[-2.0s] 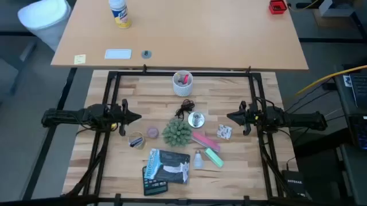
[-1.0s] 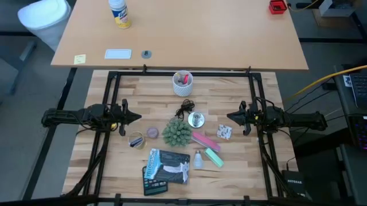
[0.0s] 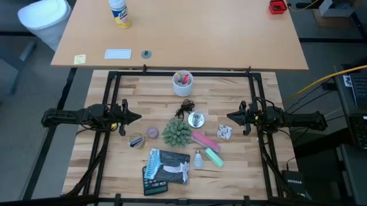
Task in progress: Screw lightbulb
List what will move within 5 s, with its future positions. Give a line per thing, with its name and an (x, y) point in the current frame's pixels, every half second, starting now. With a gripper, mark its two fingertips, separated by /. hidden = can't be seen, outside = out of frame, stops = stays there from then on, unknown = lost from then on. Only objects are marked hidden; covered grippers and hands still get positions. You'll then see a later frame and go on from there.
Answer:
robot's left gripper: (141, 117)/(141, 117) (141, 117)/(141, 117) (141, 116)/(141, 116) (141, 116)/(141, 116) (141, 116)/(141, 116) (141, 116)/(141, 116) (137, 111)/(137, 111) (151, 114)/(151, 114) (178, 119)/(178, 119) (177, 122)/(176, 126) (172, 123)/(172, 130)

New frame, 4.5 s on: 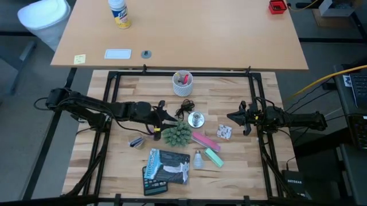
green artificial succulent plant: (177, 133) (178, 133) (179, 133) (178, 131) (172, 120) (164, 97) (154, 87) (152, 89) stops
robot's left gripper: (177, 122)/(176, 126) (172, 123)/(172, 130) (176, 126)/(176, 134) (176, 126)/(176, 127) (168, 112)/(168, 112) (159, 89)/(159, 89) (150, 85)/(150, 85) (149, 87)/(150, 88) (147, 82)/(152, 86) (164, 92)/(165, 97) (181, 123)/(180, 128)

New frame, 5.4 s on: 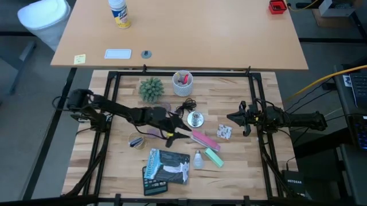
white light bulb: (198, 160) (198, 160) (198, 160) (198, 160) (198, 160) (196, 153) (194, 149) (191, 148) stops
robot's left gripper: (192, 133)/(191, 138) (198, 147)/(195, 152) (202, 158)/(199, 163) (202, 162)/(199, 166) (202, 162)/(198, 166) (202, 153)/(199, 157) (201, 144)/(199, 149) (194, 138)/(192, 143) (184, 137)/(182, 142) (184, 136)/(181, 141) (187, 141)/(184, 144)

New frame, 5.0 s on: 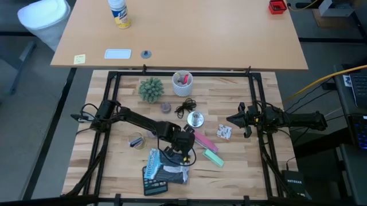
white light bulb: (189, 149) (194, 149) (196, 149) (197, 149) (197, 149) (197, 149) (198, 148) (202, 140) (205, 129) (199, 103) (192, 98)
robot's left gripper: (187, 141)/(184, 144) (189, 143)/(186, 147) (191, 144)/(189, 148) (191, 145)/(189, 150) (191, 146)/(190, 151) (190, 148)/(190, 152) (191, 148)/(190, 151) (194, 144)/(194, 148) (199, 129)/(200, 133) (197, 105)/(198, 109) (186, 103)/(187, 106)

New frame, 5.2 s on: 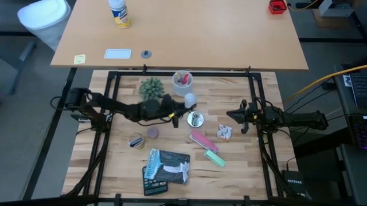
white light bulb: (190, 101) (197, 108) (200, 109) (198, 111) (197, 112) (195, 110) (195, 110) (195, 111) (196, 111) (194, 112) (192, 114)
robot's left gripper: (188, 106)/(189, 109) (198, 109)/(199, 113) (199, 111)/(200, 115) (198, 114)/(199, 117) (197, 112)/(198, 115) (196, 112)/(197, 115) (195, 113)/(197, 116) (195, 114)/(197, 117) stops
robot's right gripper: (227, 113)/(227, 112) (223, 107)/(223, 107) (212, 106)/(212, 105) (202, 106)/(202, 105) (201, 106)/(202, 106) (201, 108)/(201, 107) (199, 112)/(199, 111) (199, 112)/(200, 111) (202, 106)/(203, 105) (199, 107)/(200, 106) (200, 109)/(200, 108)

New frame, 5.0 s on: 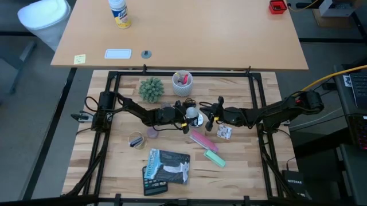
robot's right gripper: (200, 109)/(200, 108) (200, 108)/(200, 108) (199, 111)/(199, 110) (196, 106)/(196, 105) (186, 109)/(186, 108) (189, 108)/(189, 107) (193, 107)/(193, 106) (193, 110)/(194, 109) stops

